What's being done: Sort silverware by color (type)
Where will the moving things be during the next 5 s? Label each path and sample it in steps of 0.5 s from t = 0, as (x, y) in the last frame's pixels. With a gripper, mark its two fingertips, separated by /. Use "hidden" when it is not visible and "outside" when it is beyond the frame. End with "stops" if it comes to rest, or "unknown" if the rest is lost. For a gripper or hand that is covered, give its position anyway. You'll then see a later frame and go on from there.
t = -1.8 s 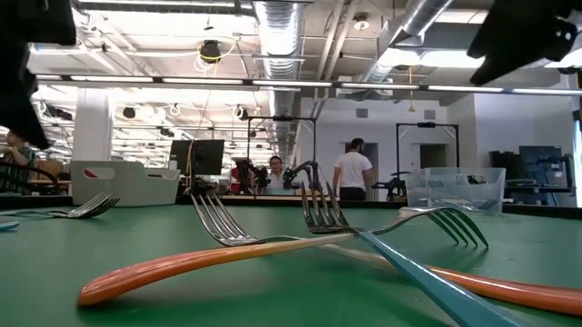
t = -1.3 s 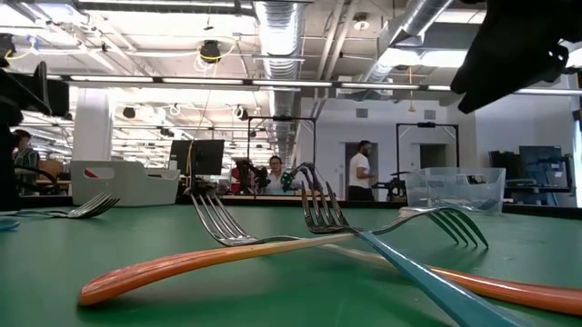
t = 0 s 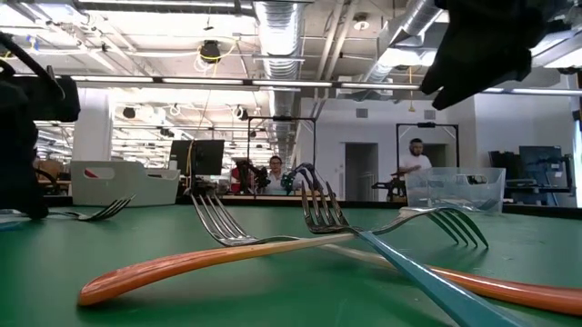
orange-handled fork: (53, 213) (55, 214) (77, 150) (124, 83) (163, 42) (169, 37) (329, 55) hidden hidden hidden hidden
teal-handled fork: (50, 213) (55, 215) (33, 212) (20, 210) stops
robot's left gripper: (32, 227)/(32, 226) (32, 224)/(32, 224) (42, 158)/(42, 158) (151, 76)/(151, 76) (190, 23)/(190, 23) (197, 26)/(197, 26) (182, 57)/(180, 54) (180, 67)/(179, 66) (176, 69)/(175, 66) (172, 73)/(171, 70) (74, 142)/(72, 138)
robot's right gripper: (419, 92)/(433, 109) (406, 94)/(422, 110) (379, 71)/(398, 92) outside/(313, 34) outside/(245, 19) outside/(242, 17) (310, 37)/(311, 37) outside outside outside (414, 5)/(423, 19)

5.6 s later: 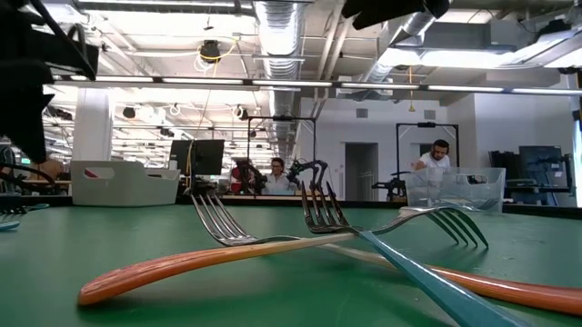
orange-handled fork: (387, 260) (387, 260) (387, 260) (387, 260) (387, 260) (382, 255) (356, 241) (307, 179) (331, 140) (374, 102) (493, 69)
orange-handled fork: (282, 247) (282, 247) (282, 247) (282, 247) (282, 247) (284, 255) (284, 255) (296, 253) (309, 253) (319, 253) (319, 253)
blue-handled fork: (407, 266) (407, 266) (407, 266) (407, 266) (407, 266) (426, 267) (424, 267) (426, 266) (404, 267) (386, 268) (386, 268)
robot's left gripper: (41, 159)/(42, 161) (59, 158)/(57, 161) (149, 75)/(132, 61) (171, 108)/(158, 101) (166, 119)/(152, 115) (167, 128)/(154, 128) (171, 128)/(165, 130) (152, 112)/(145, 113) (148, 109)/(140, 110) (145, 111)/(138, 113) (147, 106)/(140, 107)
robot's right gripper: (343, 15)/(354, 27) (342, 21)/(353, 32) (357, 64)/(362, 81) (372, 161)/(368, 174) (295, 199)/(301, 213) (328, 271)/(337, 265) (316, 251)/(317, 251) (284, 181)/(285, 181) (284, 128)/(285, 128) (324, 91)/(325, 91) (472, 64)/(473, 64)

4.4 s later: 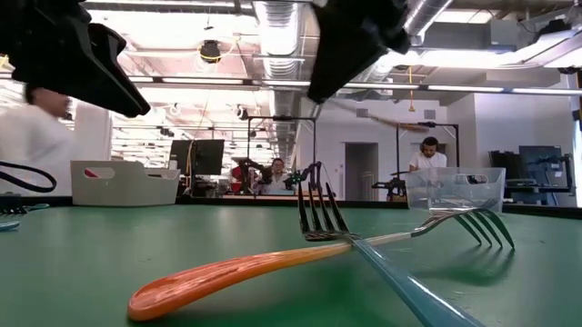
orange-handled fork: (350, 108) (469, 76) hidden hidden hidden hidden hidden hidden hidden hidden hidden
orange-handled fork: (319, 253) (319, 253) (319, 253) (319, 253) (319, 253) (319, 253) (319, 253) (335, 262) (435, 197) hidden hidden
blue-handled fork: (386, 268) (386, 268) (386, 268) (386, 268) (386, 268) (386, 268) (386, 268) (410, 269) (465, 270) (477, 271) (489, 272)
robot's left gripper: (146, 111)/(139, 113) (147, 106)/(140, 107) (156, 109)/(151, 110) (158, 110)/(153, 111) (165, 104)/(161, 104) (170, 94)/(163, 92) (170, 94)/(162, 92) (172, 95)/(166, 93) (173, 95)/(166, 93) (165, 105)/(159, 105) (162, 111)/(156, 111)
robot's right gripper: (311, 102)/(312, 102) (429, 66)/(430, 66) outside outside outside (529, 89)/(502, 110) (446, 161)/(416, 176) (453, 268)/(428, 263) (495, 212)/(495, 211) outside outside

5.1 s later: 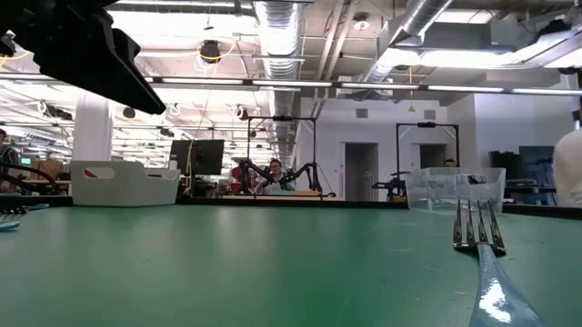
blue-handled fork: (491, 272) (491, 272) (491, 272) (491, 272) (491, 272) (472, 271) (381, 251) (313, 188) (245, 124) (242, 116) (240, 108)
robot's left gripper: (162, 110)/(157, 110) (161, 111)/(155, 111) (165, 107)/(160, 105) (163, 108)/(158, 107) (162, 109)/(157, 109) (164, 109)/(158, 108) (171, 105)/(167, 104) (208, 103)/(205, 99) (238, 88)/(234, 76) (255, 148)/(254, 141) (255, 110)/(254, 101)
robot's right gripper: outside outside outside (451, 139)/(463, 152) (472, 201)/(479, 213) (467, 216)/(469, 224) (394, 173)/(394, 173) (319, 71)/(319, 71) (315, 56)/(315, 56) (304, 32)/(304, 32) (303, 34)/(303, 34)

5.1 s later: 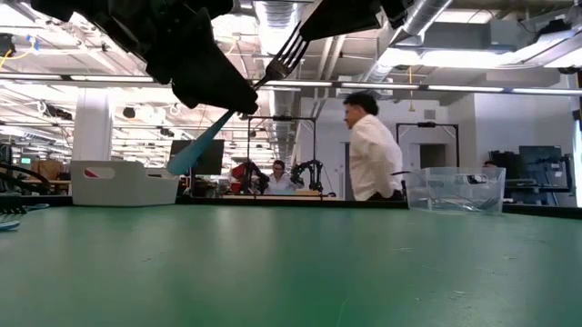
blue-handled fork: (239, 105) (255, 113) (352, 98) (406, 122) (453, 152) (454, 169) (432, 185) stops
robot's left gripper: (256, 110)/(255, 101) (256, 103)/(256, 97) (245, 114)/(244, 111) (235, 130)/(235, 130) (236, 132)/(236, 133) (243, 132)/(244, 131) (216, 155)/(215, 155) outside (17, 187)/(11, 194) (24, 186)/(20, 194) (2, 201)/outside
robot's right gripper: (303, 34)/(303, 34) (313, 39)/(314, 39) (383, 40)/(383, 40) (452, 74)/(453, 74) (463, 109)/(464, 109) (438, 120)/(439, 118) (419, 124)/(433, 117) (352, 79)/(366, 88) (326, 86)/(342, 100) (312, 125)/(330, 134) (311, 123)/(328, 133)

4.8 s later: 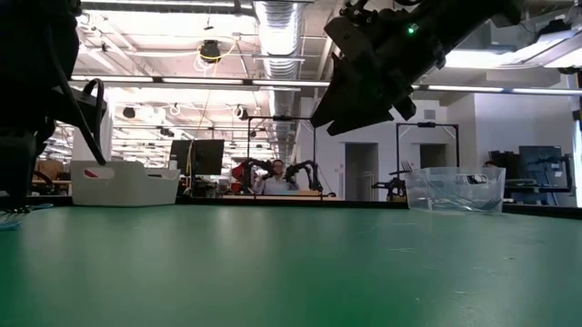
teal-handled fork: (24, 210) (25, 210) (44, 207) (189, 150) (248, 110) (301, 78) (329, 89) (382, 113) (434, 140) (457, 181) (466, 197)
robot's left gripper: (25, 187)/(20, 195) (9, 205)/(4, 214) (39, 210)/(38, 210) (167, 122)/(166, 122) (242, 20)/(242, 20) (255, 16)/(255, 16) (262, 42)/(262, 40) (211, 97)/(212, 98) (165, 145)/(167, 147) (123, 154)/(123, 154) outside
robot's right gripper: (311, 123)/(328, 133) (311, 123)/(328, 133) (309, 118)/(327, 129) (278, 60)/(292, 83) (281, 48)/(290, 69) (293, 68)/(294, 81) (294, 95)/(294, 95) (371, 112)/(372, 112) (423, 146)/(424, 145) (426, 170)/(435, 165) (366, 120)/(378, 121)

